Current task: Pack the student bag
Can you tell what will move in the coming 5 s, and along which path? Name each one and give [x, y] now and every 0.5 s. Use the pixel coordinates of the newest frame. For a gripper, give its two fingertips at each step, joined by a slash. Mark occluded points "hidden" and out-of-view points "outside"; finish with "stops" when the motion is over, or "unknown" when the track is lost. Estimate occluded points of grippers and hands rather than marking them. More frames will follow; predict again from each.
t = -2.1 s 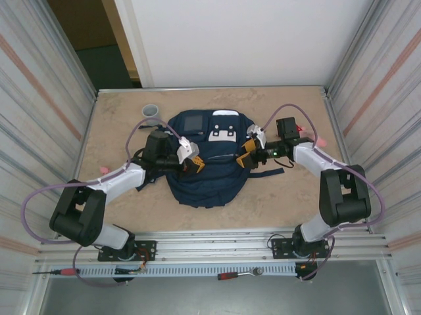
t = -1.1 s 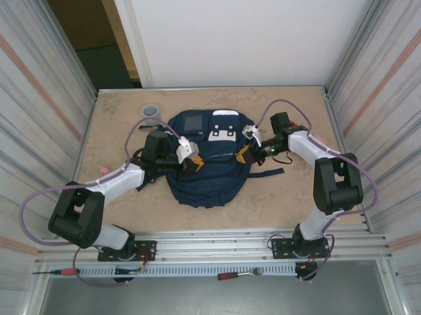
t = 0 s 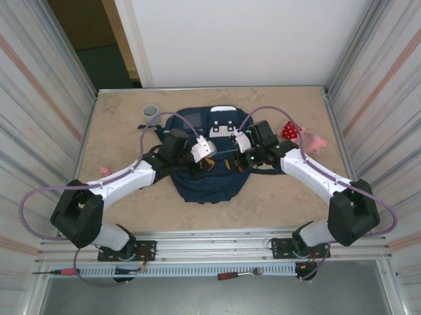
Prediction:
navy blue backpack: [208, 153] [210, 153] [211, 153] [213, 154] [215, 154] stops
robot's left gripper: [211, 157]/[213, 162] [199, 155]/[204, 165] [197, 160]/[200, 170] [206, 166]/[207, 167] [206, 163]/[206, 163] [203, 165]/[203, 166] [201, 164]/[202, 165] [189, 152]/[197, 158] [195, 171]/[205, 171] [205, 168]/[211, 169] [200, 166]/[201, 166]
robot's right gripper: [227, 163]/[227, 163] [233, 163]/[233, 163] [234, 163]/[234, 163] [224, 165]/[224, 165] [223, 163]/[232, 158] [228, 165]/[233, 150] [226, 156]/[226, 156] [225, 154]/[226, 154] [223, 156]/[223, 155] [222, 156]/[222, 155] [226, 153]/[226, 153]

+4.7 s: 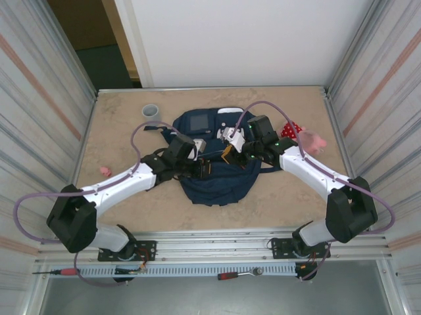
navy blue backpack: [215, 156] [217, 156] [219, 156] [219, 157] [224, 160] stops
grey calculator: hidden hidden hidden hidden [152, 173] [152, 173] [152, 173] [152, 173] [151, 170] [191, 158] [205, 162]
robot's left gripper: [207, 167]/[208, 167] [188, 167]/[189, 167] [193, 169]/[193, 169] [186, 161]/[186, 161] [178, 151]/[185, 152] [147, 165]/[163, 165] [138, 173]/[158, 175] [141, 176]/[159, 177] [145, 172]/[157, 173] [182, 156]/[191, 166] [199, 159]/[203, 172]
robot's right gripper: [222, 156]/[222, 155] [229, 153]/[229, 152] [212, 164]/[216, 153] [216, 156]/[216, 156] [222, 150]/[222, 150] [221, 149]/[222, 149] [220, 151]/[221, 151] [220, 152]/[221, 152] [220, 153]/[221, 151] [228, 152]/[237, 149] [218, 171]/[226, 175]

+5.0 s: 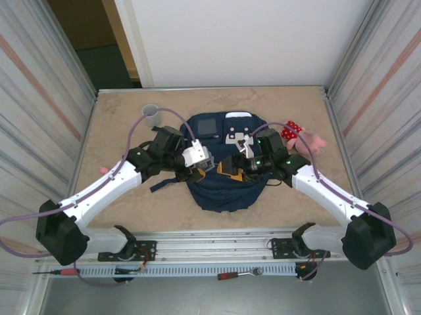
grey calculator: [205, 162] [210, 163] [221, 160] [233, 157] [247, 160] [253, 162] [254, 160] [236, 167] [231, 155] stops
robot's left gripper: [199, 159]/[203, 172] [201, 161]/[205, 174] [202, 162]/[205, 175] [204, 158]/[208, 176] [216, 164]/[217, 176] [217, 158]/[219, 164] [215, 146]/[215, 146] [216, 138]/[217, 138] [219, 140]/[220, 141] stops
robot's right gripper: [218, 170]/[226, 175] [214, 167]/[219, 171] [211, 168]/[213, 170] [234, 161]/[235, 162] [256, 162]/[257, 163] [260, 164]/[260, 166] [261, 163]/[262, 164] [243, 169]/[243, 170] [239, 157]/[239, 158] [234, 156]/[238, 162] [250, 147]/[260, 152]

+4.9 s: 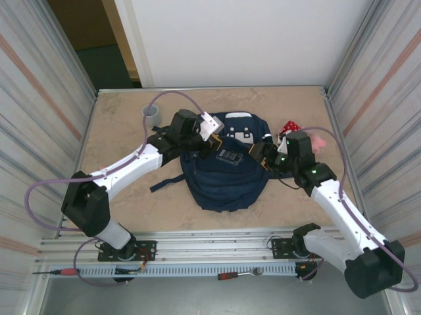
robot's left gripper: [220, 140]/[220, 140] [220, 141]/[221, 142] [202, 134]/[210, 147] [186, 148]/[189, 162] [193, 153]/[193, 166] [195, 162]/[195, 167] [194, 164]/[194, 165] [191, 167]/[191, 168] [192, 170]/[192, 170] [192, 173]/[192, 174] [201, 180]/[201, 180]
robot's right gripper: [250, 151]/[258, 159] [231, 151]/[241, 141] [233, 150]/[234, 150] [233, 152]/[233, 152] [232, 152]/[233, 152] [233, 152]/[233, 152] [233, 152]/[233, 151] [228, 170]/[236, 160] [215, 184]/[219, 170] [213, 170]/[213, 170] [213, 171]/[214, 168]

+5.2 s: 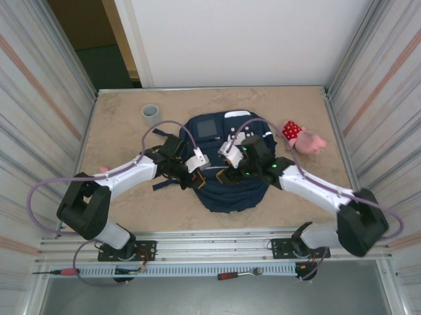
robot's left gripper: [204, 182]/[204, 182] [203, 180]/[203, 181] [208, 183]/[208, 183] [207, 182]/[208, 182] [207, 181]/[207, 181] [208, 182]/[208, 182] [208, 179]/[215, 188] [201, 159]/[202, 177] [206, 166]/[205, 170] [211, 175]/[211, 175] [213, 175]/[214, 175]
robot's right gripper: [218, 174]/[224, 163] [250, 161]/[261, 164] [241, 168]/[245, 171] [261, 163]/[269, 172] [259, 168]/[263, 172] [253, 170]/[253, 171] [260, 166]/[261, 166] [259, 160]/[260, 160] [260, 159]/[260, 159] [260, 148]/[263, 151] [250, 157]/[259, 157]

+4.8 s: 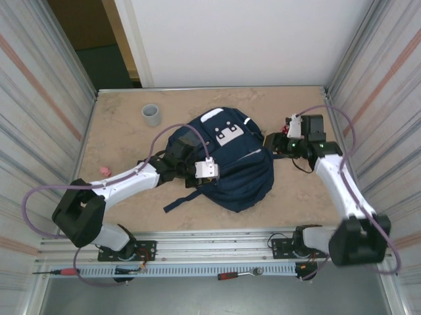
robot's left gripper: [212, 175]/[212, 176] [216, 176]/[216, 177] [217, 176]/[217, 176] [218, 173]/[218, 173] [215, 173]/[215, 174] [199, 158]/[208, 167] [192, 171]/[205, 171] [190, 150]/[202, 147] [186, 150]/[198, 144] [198, 175]/[207, 166] [208, 174]/[209, 173]
robot's right gripper: [265, 142]/[273, 145] [235, 181]/[246, 178] [221, 182]/[233, 176] [230, 174]/[231, 173] [250, 170]/[251, 170] [253, 174]/[254, 174] [247, 180]/[247, 180] [229, 186]/[229, 185] [223, 183]/[224, 183] stops

